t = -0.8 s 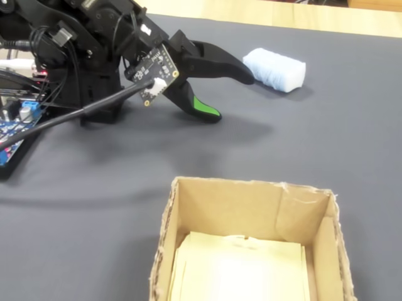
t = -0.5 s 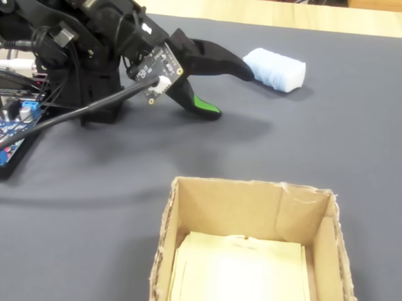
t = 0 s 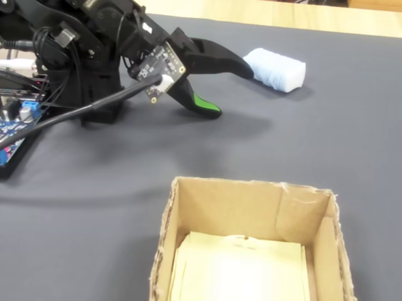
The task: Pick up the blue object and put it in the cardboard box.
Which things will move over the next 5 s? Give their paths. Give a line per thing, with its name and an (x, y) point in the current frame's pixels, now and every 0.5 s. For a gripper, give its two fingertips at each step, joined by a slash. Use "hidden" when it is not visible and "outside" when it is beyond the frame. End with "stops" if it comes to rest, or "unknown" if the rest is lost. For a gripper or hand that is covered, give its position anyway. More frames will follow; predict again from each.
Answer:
light blue yarn-wrapped block: (274, 70) (274, 70) (274, 70) (274, 70) (275, 70) (278, 72) (277, 62) (277, 63) (279, 111) (269, 167) (209, 256)
black gripper with green pads: (220, 114)/(252, 77) (219, 108)/(248, 67) (224, 93)/(254, 51) (239, 72)/(271, 34) (252, 78)/(280, 48) (260, 83)/(281, 59) (264, 73)/(288, 46) (267, 73)/(295, 46) (270, 118)/(299, 95) (270, 160)/(298, 141) (259, 193)/(280, 170)

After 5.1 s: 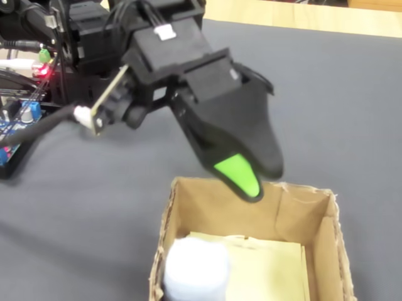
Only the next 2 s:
black gripper with green pads: (256, 199)/(276, 176) (302, 96)/(340, 40) (247, 110)/(281, 67) (217, 131)/(252, 97) (216, 132)/(251, 99)

